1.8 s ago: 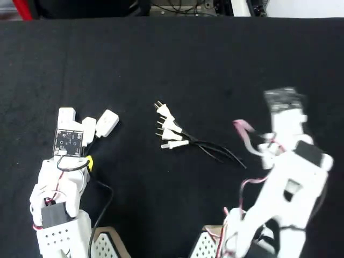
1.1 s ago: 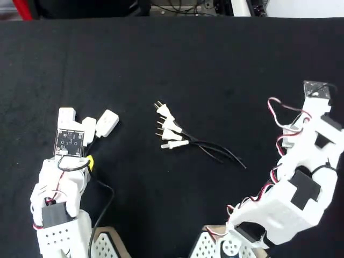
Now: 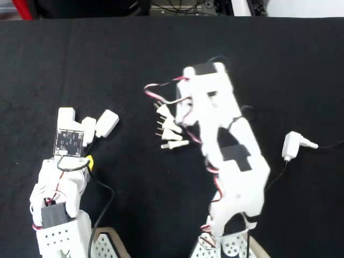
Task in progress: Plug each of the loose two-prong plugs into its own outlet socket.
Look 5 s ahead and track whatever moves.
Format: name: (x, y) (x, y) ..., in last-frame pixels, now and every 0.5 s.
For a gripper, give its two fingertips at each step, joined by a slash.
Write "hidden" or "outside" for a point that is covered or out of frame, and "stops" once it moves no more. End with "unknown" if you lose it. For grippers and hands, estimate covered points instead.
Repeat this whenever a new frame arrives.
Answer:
white two-prong plug: (175, 144) (176, 145) (176, 145) (178, 153) (178, 153) (178, 151) (178, 150) (178, 150) (178, 149) (177, 154) hidden
right gripper: (192, 121)/(207, 117) (175, 133)/(189, 127) (178, 137)/(191, 132) (175, 144)/(187, 143) (176, 143)/(188, 143) (196, 122)/(209, 128) (184, 138)/(195, 149) (179, 143)/(187, 156) (179, 145)/(184, 155) (180, 146)/(185, 154) (196, 134)/(205, 133)

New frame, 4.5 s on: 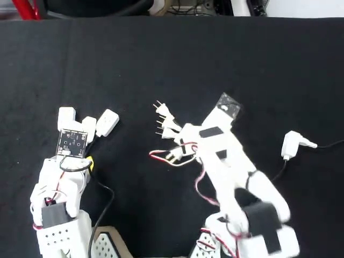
white two-prong plug: (177, 154) hidden hidden hidden hidden hidden hidden hidden (152, 106) (141, 114) (134, 125)
left gripper: (76, 146)/(88, 153) (76, 146)/(88, 153) (76, 146)/(88, 153) (76, 146)/(88, 153) (76, 146)/(88, 153) (77, 146)/(89, 153) (78, 145)/(92, 154) (80, 144)/(94, 155) (91, 138)/(110, 149) (115, 126)/(138, 138) (110, 124)/(131, 135)
right gripper: (180, 146)/(185, 154) (196, 134)/(205, 133) (183, 140)/(190, 136) (176, 145)/(182, 139) (177, 149)/(182, 142) (175, 150)/(180, 143) (169, 140)/(175, 134) (162, 130)/(169, 125) (148, 110)/(156, 106) (135, 114)/(146, 111) (130, 126)/(141, 122)

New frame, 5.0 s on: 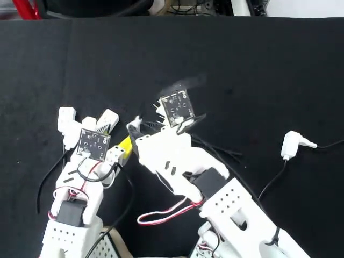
white two-prong plug: (134, 125) (156, 121) (178, 116) hidden hidden hidden hidden hidden hidden hidden hidden
white outlet socket: (73, 135) (73, 135) (73, 135) (73, 135) (73, 135) (76, 135) (80, 134) (78, 136) (78, 139) stops
white outlet socket: (88, 131) (88, 131) (88, 131) (88, 131) (88, 131) (91, 131) (96, 132) stops
white outlet socket: (107, 123) (107, 123) (107, 123) (107, 123) (107, 123) (110, 124) (116, 125) stops
left gripper: (110, 124)/(131, 135) (90, 130)/(113, 137) (71, 135)/(95, 138) (50, 129)/(71, 128) (48, 120)/(68, 118) (55, 118)/(75, 118) (60, 120)/(80, 122) (56, 119)/(71, 120) (60, 118)/(73, 121) (101, 148)/(110, 158) (136, 163)/(143, 176)
right gripper: (130, 126)/(141, 122) (152, 123)/(163, 119) (175, 120)/(185, 115) (194, 117)/(204, 113) (202, 117)/(211, 114) (202, 117)/(211, 114) (202, 117)/(211, 114) (202, 117)/(211, 114) (202, 117)/(211, 114) (221, 120)/(230, 117) (238, 122)/(248, 120)

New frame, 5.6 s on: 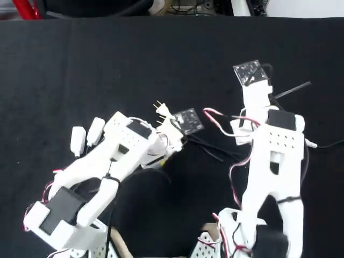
left gripper: (156, 151)/(163, 163) (155, 150)/(163, 168) (91, 135)/(110, 145) (67, 158)/(84, 166) (68, 154)/(83, 161) (69, 152)/(83, 158) stops
right gripper: (249, 124)/(258, 121) (248, 126)/(257, 124) (202, 137)/(210, 133) (176, 145)/(183, 139) (173, 147)/(181, 141) (175, 146)/(183, 140) (179, 144)/(187, 138) (177, 145)/(185, 140) (174, 145)/(182, 139) (171, 148)/(178, 142) (167, 151)/(174, 145)

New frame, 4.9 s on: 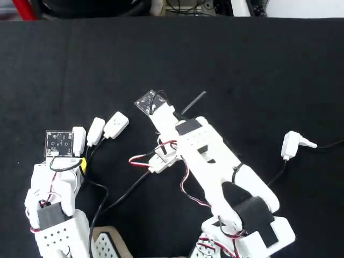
white outlet socket: (161, 161) (161, 162) (159, 163) (157, 163) (157, 161) (155, 157) (151, 149) (152, 147) (151, 148) hidden hidden
right gripper: (168, 150)/(175, 145) (163, 155)/(170, 148) (157, 160)/(163, 153) (151, 163)/(158, 156) (151, 159)/(159, 153) (151, 155)/(160, 148) (151, 150)/(165, 139) (160, 150)/(174, 137) (154, 154)/(167, 141) (147, 159)/(159, 146) (146, 156)/(155, 145)

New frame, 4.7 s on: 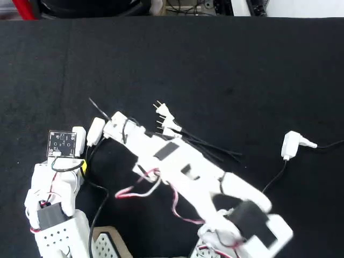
right gripper: (144, 161)/(156, 147) (145, 154)/(154, 144) (171, 138)/(180, 130) (227, 124)/(238, 120) (268, 135)/(279, 136) (309, 146)/(321, 152) (272, 142)/(283, 150) (216, 135)/(226, 145) (171, 128)/(180, 140) (171, 125)/(177, 135) (168, 124)/(174, 132)

